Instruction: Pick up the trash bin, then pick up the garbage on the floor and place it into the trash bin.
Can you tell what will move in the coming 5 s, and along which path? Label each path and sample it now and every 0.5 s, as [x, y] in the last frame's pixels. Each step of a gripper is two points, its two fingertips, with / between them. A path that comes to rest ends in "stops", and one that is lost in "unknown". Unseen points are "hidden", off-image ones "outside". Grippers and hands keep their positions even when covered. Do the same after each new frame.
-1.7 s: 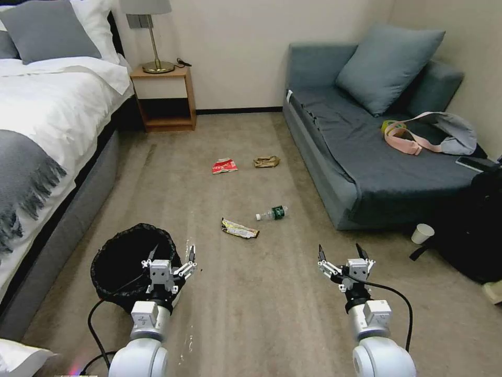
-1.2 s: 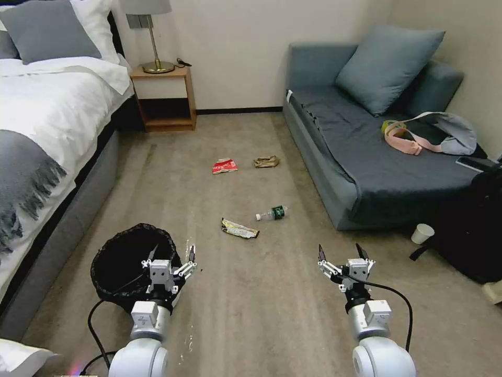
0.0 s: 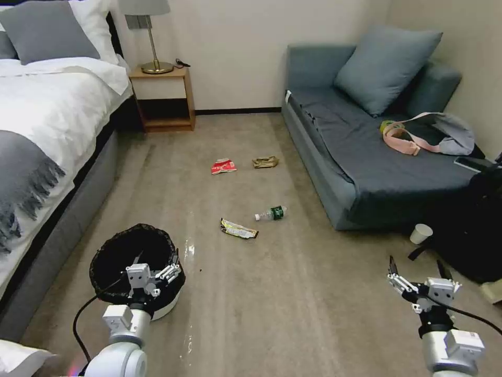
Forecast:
trash bin with black liner: [139, 272] [139, 272] [139, 272] [139, 272] [139, 272] [139, 272] [139, 273] [140, 275] [148, 274] [161, 271] [174, 268]
robot's left gripper: [143, 255]/[177, 252] [93, 238]/[134, 234] [12, 252]/[58, 240] [50, 255]/[89, 247] [62, 270]/[98, 261] [81, 275]/[111, 267] [93, 274]/[105, 270] [99, 270]/[101, 270] [111, 261]/[113, 260] [137, 255]/[139, 255] [140, 253]/[141, 253]
robot's right gripper: [438, 263]/[391, 259] [429, 259]/[384, 257] [420, 262]/[377, 260] [419, 266]/[376, 264] [418, 268]/[376, 266] [417, 269]/[375, 266] [418, 269]/[376, 266] [417, 266]/[374, 264] [412, 263]/[370, 262] [408, 260]/[366, 260] [392, 254]/[351, 258]

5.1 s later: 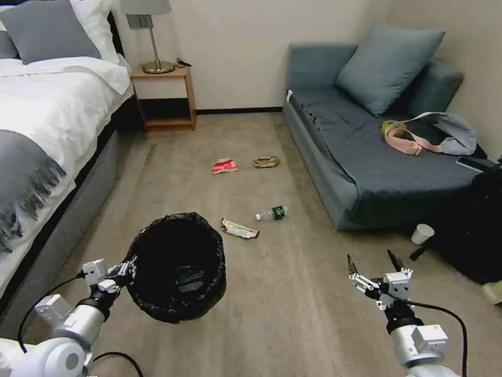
trash bin with black liner: [177, 267] [174, 267] [169, 263] [162, 260] [156, 256] [151, 254] [145, 252] [142, 258] [137, 264] [116, 261] [110, 260]
yellow and silver snack wrapper: [239, 229] [239, 229] [239, 229] [239, 231] [238, 240] [236, 260] [236, 284] [236, 309] [236, 321] stops
clear plastic bottle with green label: [272, 214] [272, 214] [272, 214] [272, 215] [272, 223] [274, 241] [276, 262] [280, 284] [281, 295] [281, 294] hidden
robot's left gripper: [138, 253]/[139, 252] [135, 252]/[137, 252] [129, 251]/[131, 250] [121, 249]/[123, 248] [113, 245]/[115, 244] [110, 243]/[111, 243] [100, 243]/[102, 242] [104, 242]/[106, 241] [104, 255]/[106, 254] [71, 247]/[73, 247] [66, 250]/[67, 249]
robot's right gripper: [389, 254]/[349, 258] [379, 254]/[340, 261] [375, 255]/[337, 262] [373, 255]/[335, 261] [372, 253]/[335, 260] [371, 253]/[334, 259] [365, 250]/[328, 257] [359, 248]/[324, 255] [329, 248]/[298, 263] [277, 243]/[255, 264] [250, 278]/[232, 299]

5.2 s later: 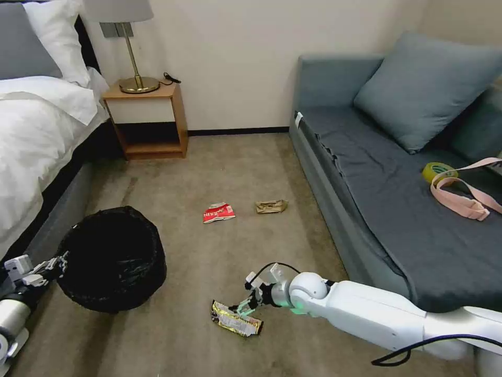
trash bin with black liner: [111, 259] [110, 261] [109, 263] [108, 264] [110, 265] [112, 266] [119, 268] [133, 270] [163, 273] stops
yellow and silver snack wrapper: [236, 320] [236, 320] [236, 320] [236, 320] [237, 317] [238, 313] [244, 299] [231, 200] [151, 182] [155, 213] [160, 245]
robot's left gripper: [70, 248]/[72, 247] [69, 250]/[71, 249] [68, 252]/[70, 252] [68, 253]/[69, 252] [70, 255]/[71, 254] [72, 255]/[73, 254] [79, 255]/[81, 255] [99, 258]/[100, 258] [132, 258]/[133, 257] [131, 254]/[132, 254] [134, 253]/[135, 253]
robot's right gripper: [248, 289]/[231, 309] [242, 307]/[226, 327] [243, 306]/[228, 327] [239, 312]/[223, 334] [240, 311]/[226, 331] [237, 314]/[232, 321] [237, 303]/[237, 303] [221, 189]/[221, 189] [115, 197]/[115, 197] [139, 248]/[138, 250] [171, 237]/[158, 254]

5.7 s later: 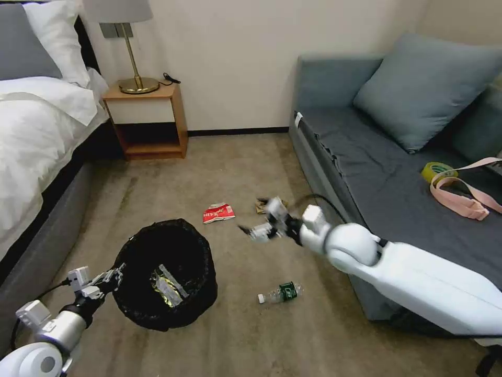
trash bin with black liner: [165, 274] [155, 274] [142, 275] [136, 274] [134, 271] [135, 271] [136, 270] [138, 269] stops
yellow and silver snack wrapper: [166, 288] [158, 288] [147, 289] [141, 287] [138, 285] [139, 284] [141, 283] [143, 282] [145, 282] stops
clear plastic bottle with green label: [281, 294] [281, 294] [281, 294] [281, 294] [281, 293] [281, 284] [258, 268] [206, 261] [154, 255] [133, 262] [146, 280]
robot's left gripper: [131, 259]/[133, 258] [118, 259]/[119, 258] [101, 263]/[102, 263] [95, 261]/[96, 260] [90, 260]/[91, 260] [93, 259]/[94, 259] [98, 259]/[99, 258] [106, 257]/[107, 256] [102, 256]/[103, 256] [100, 256]/[102, 255] [97, 259]/[98, 258]
robot's right gripper: [231, 194]/[207, 219] [280, 267]/[271, 295] [280, 278]/[277, 306] [285, 277]/[282, 303] [283, 284]/[281, 304] [282, 287]/[281, 295] [260, 224]/[258, 229] [188, 168]/[184, 173] [114, 244]/[108, 252] [142, 251]/[130, 270] [156, 229]/[137, 263]

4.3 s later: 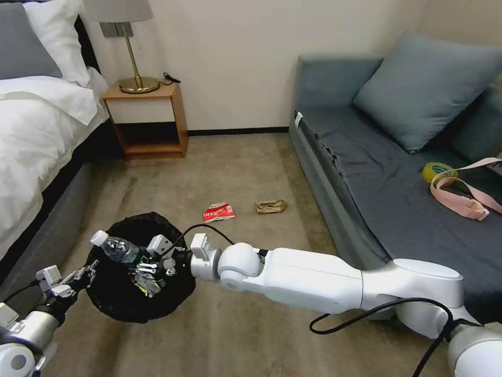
trash bin with black liner: [140, 268] [140, 269] [136, 263] [138, 258] [143, 256] [148, 254] [152, 254] [153, 255] [151, 255] [148, 255] [144, 255]
yellow and silver snack wrapper: [146, 281] [146, 280] [144, 275] [144, 270] [148, 268] [153, 267] [157, 267] [158, 268] [156, 268] [153, 267] [150, 267]
clear plastic bottle with green label: [123, 251] [147, 279] [146, 281] [147, 277] [151, 276] [155, 275] [159, 275] [160, 275] [158, 275] [155, 275] [152, 275]
robot's left gripper: [101, 256]/[102, 256] [100, 258]/[101, 257] [96, 254]/[97, 254] [97, 247]/[98, 247] [100, 243]/[101, 243] [110, 242]/[111, 242] [112, 244]/[113, 243] [114, 244]/[115, 243] [116, 244]/[117, 244] [110, 245]/[111, 244] [105, 245]/[106, 244]
robot's right gripper: [133, 254]/[125, 266] [151, 244]/[133, 275] [215, 175]/[192, 203] [292, 182]/[262, 198] [356, 198]/[319, 206] [381, 231]/[340, 232] [379, 236]/[338, 237] [378, 238]/[337, 238] stops

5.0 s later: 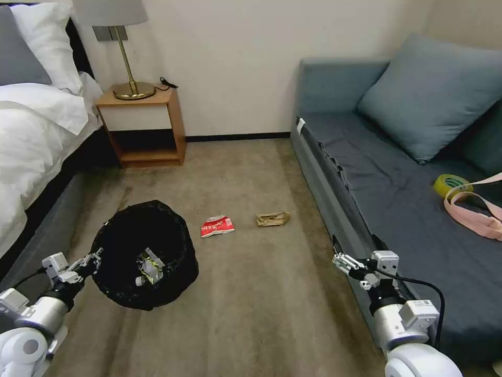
trash bin with black liner: [144, 255] [140, 253] [136, 251] [133, 250] [129, 251] [125, 251] [143, 258] [140, 258] [142, 259] [145, 260] [147, 260]
yellow and silver snack wrapper: [150, 267] [146, 265] [143, 263] [139, 262] [135, 262] [132, 263] [148, 269] [145, 269] [148, 270] [150, 271] [152, 271]
clear plastic bottle with green label: [152, 275] [149, 274] [145, 272] [142, 271] [138, 272] [135, 273] [151, 276] [147, 277] [150, 278] [153, 278] [155, 279]
robot's left gripper: [105, 245]/[106, 244] [96, 244]/[97, 243] [91, 243]/[92, 242] [91, 241]/[92, 241] [86, 242]/[88, 242] [84, 244]/[85, 243] [106, 245]/[107, 245] [102, 245]/[103, 244] [112, 246]/[113, 246] stops
robot's right gripper: [374, 238]/[335, 239] [372, 235]/[333, 236] [369, 234]/[331, 236] [367, 233]/[329, 235] [364, 229]/[326, 232] [349, 222]/[315, 228] [306, 201]/[282, 218] [280, 231]/[268, 250] [282, 264]/[275, 284] [275, 274]/[269, 296] [282, 279]/[276, 302]

